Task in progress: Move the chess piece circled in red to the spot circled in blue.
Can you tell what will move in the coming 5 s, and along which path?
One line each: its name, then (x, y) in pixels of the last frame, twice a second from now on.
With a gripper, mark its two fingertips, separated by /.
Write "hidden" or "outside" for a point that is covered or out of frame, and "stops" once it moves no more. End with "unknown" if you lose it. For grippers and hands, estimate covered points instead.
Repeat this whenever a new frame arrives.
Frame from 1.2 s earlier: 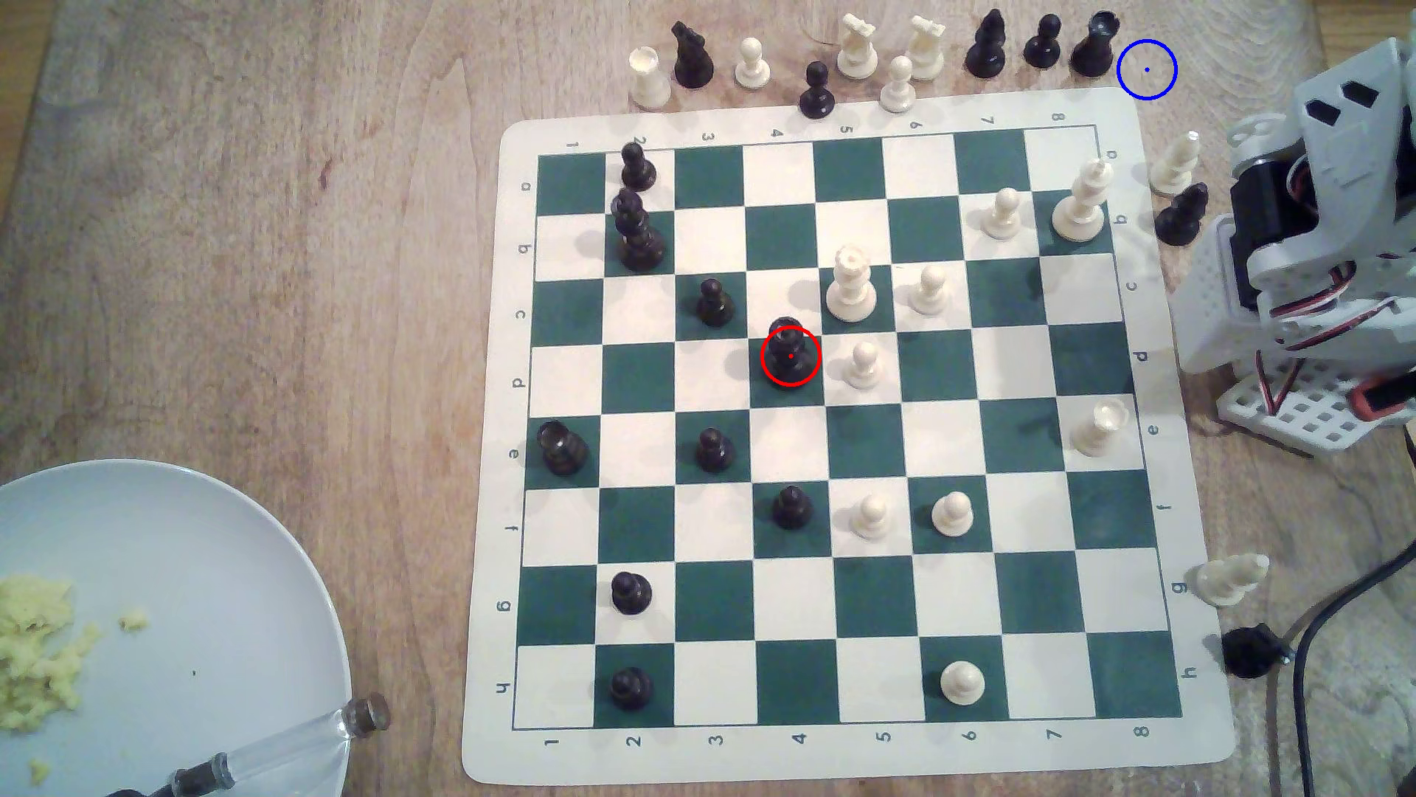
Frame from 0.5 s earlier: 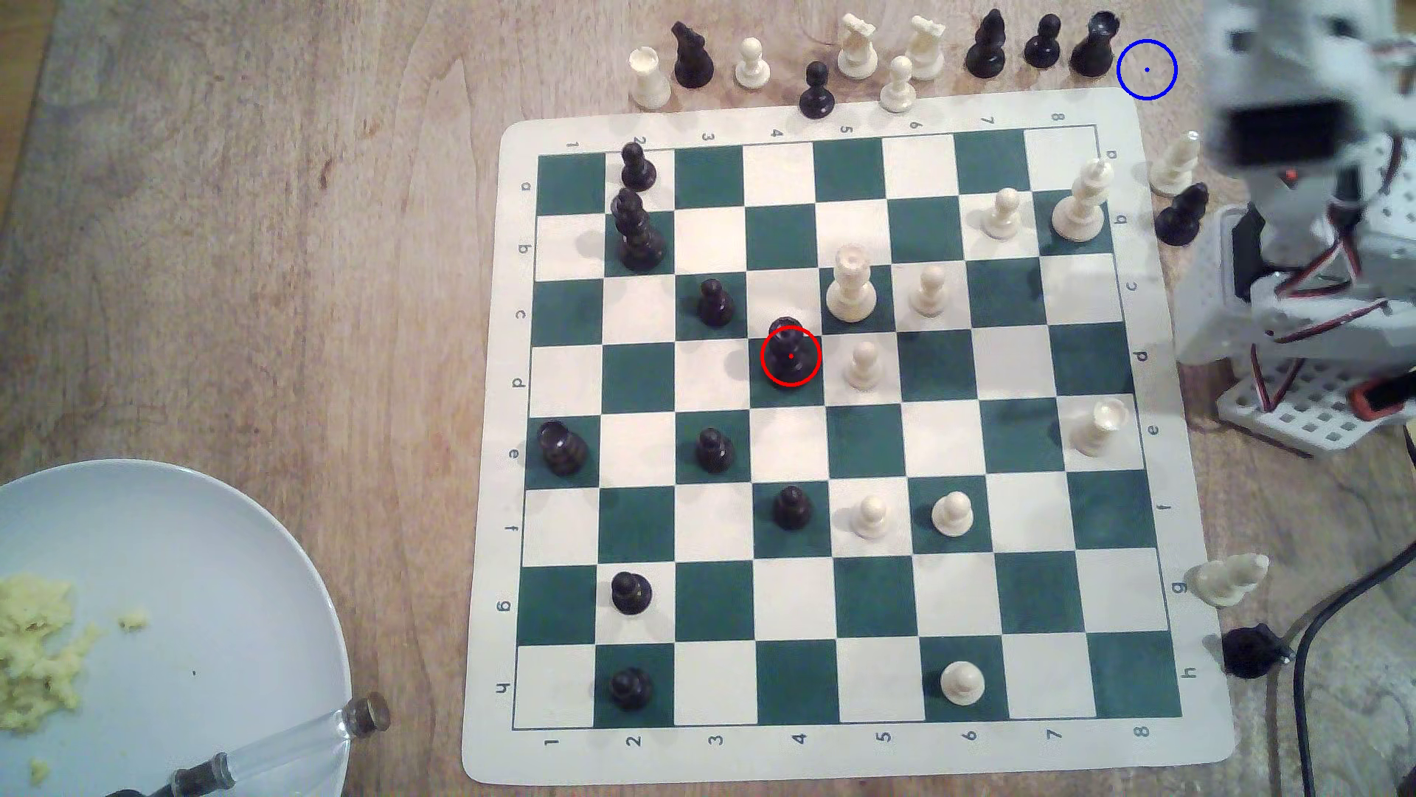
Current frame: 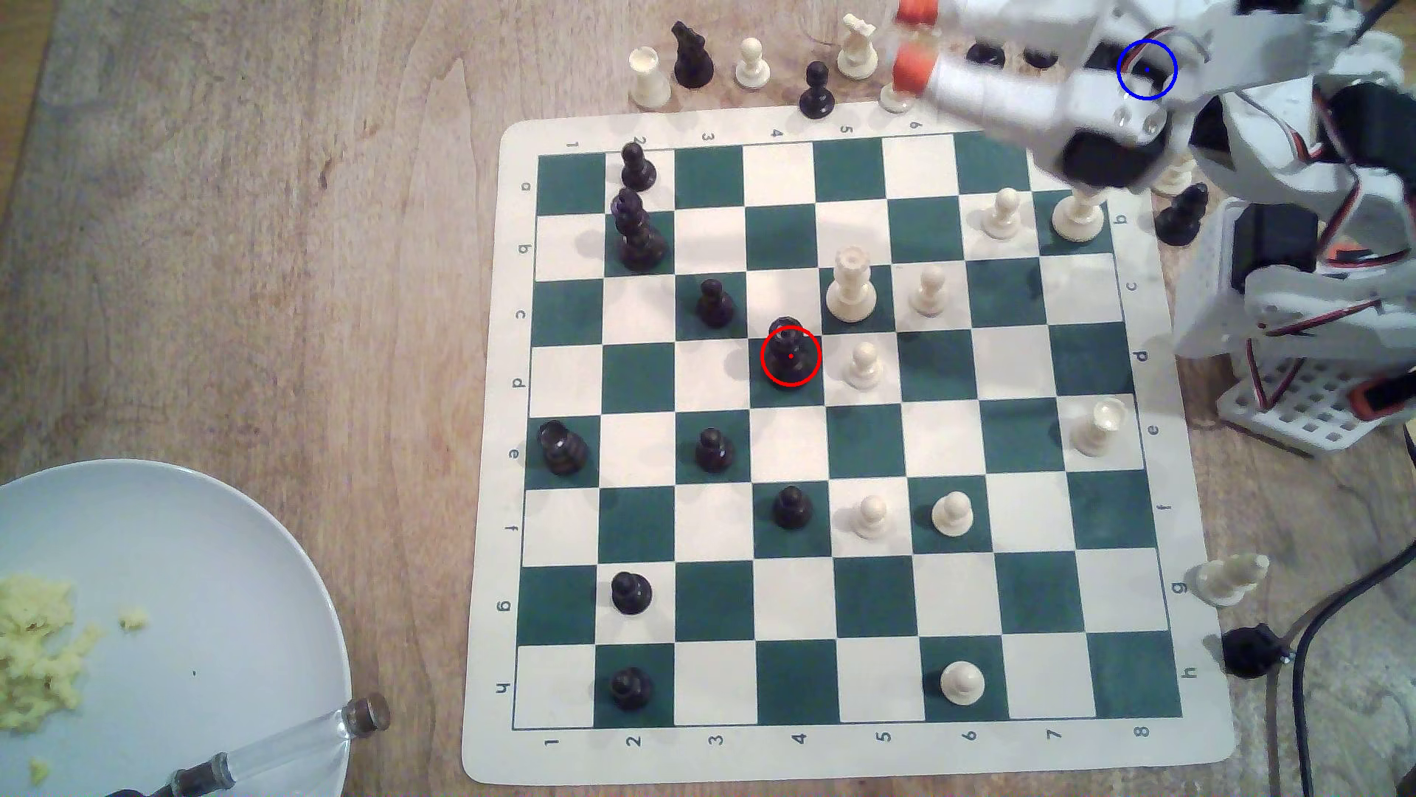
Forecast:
black chess queen: (788, 350) (788, 350) (788, 350) (788, 350) (788, 350) (788, 350) (788, 350) (789, 351) (790, 323) (839, 190) (1009, 78)
gripper: (879, 72)/(883, 48) (878, 223)/(876, 182) (840, 256)/(841, 183) (794, 296)/(796, 234) (776, 330)/(777, 271) (770, 348)/(770, 297) (767, 361)/(767, 317) (768, 366)/(768, 340) (768, 363)/(768, 347) (838, 167)/(843, 150) (1003, 37)/(1015, 24)

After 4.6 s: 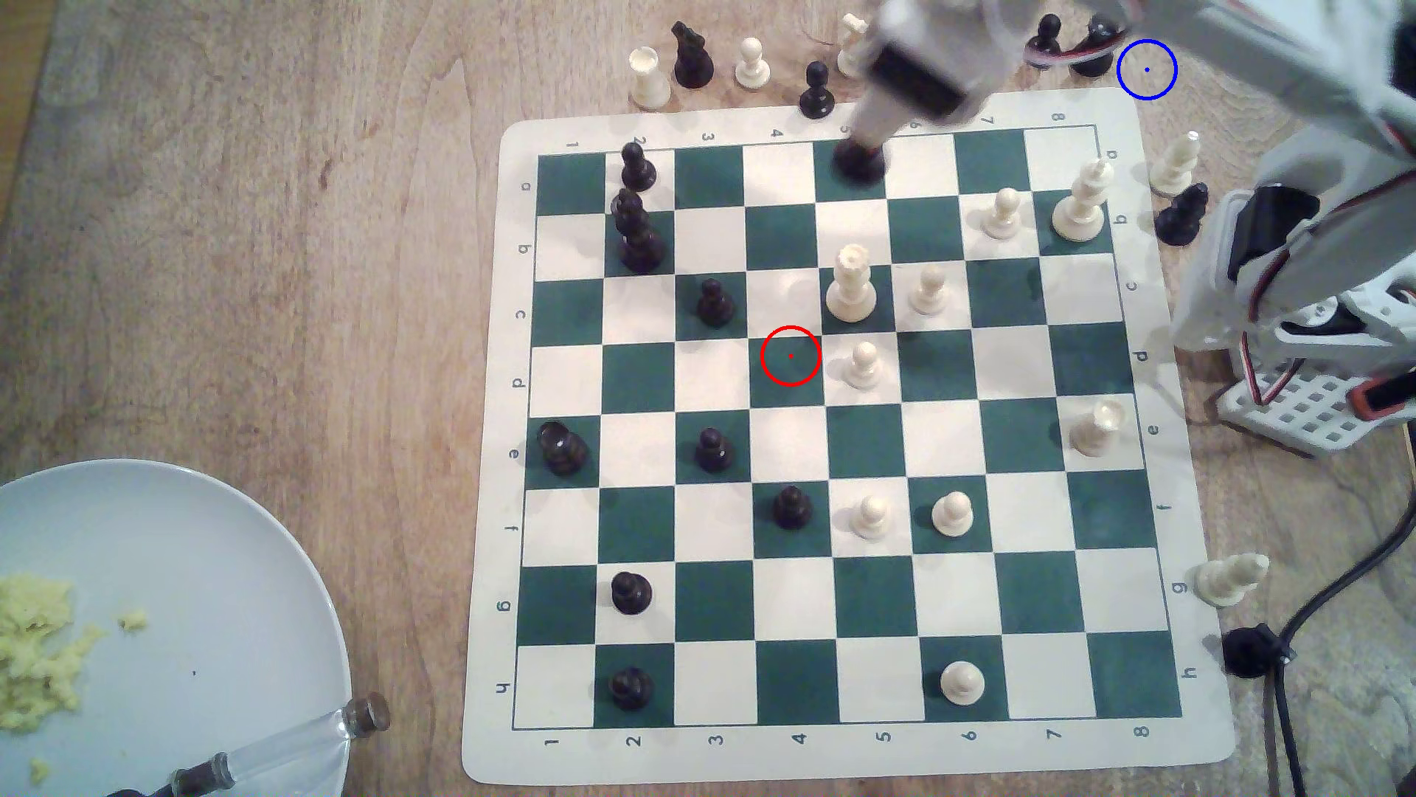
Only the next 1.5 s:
black chess queen: (863, 146) (1045, 61) (1162, 46) (1178, 32)
gripper: (866, 124)/(873, 107) (1041, 25)/(1054, 13) (1162, 11)/(1176, 2) outside

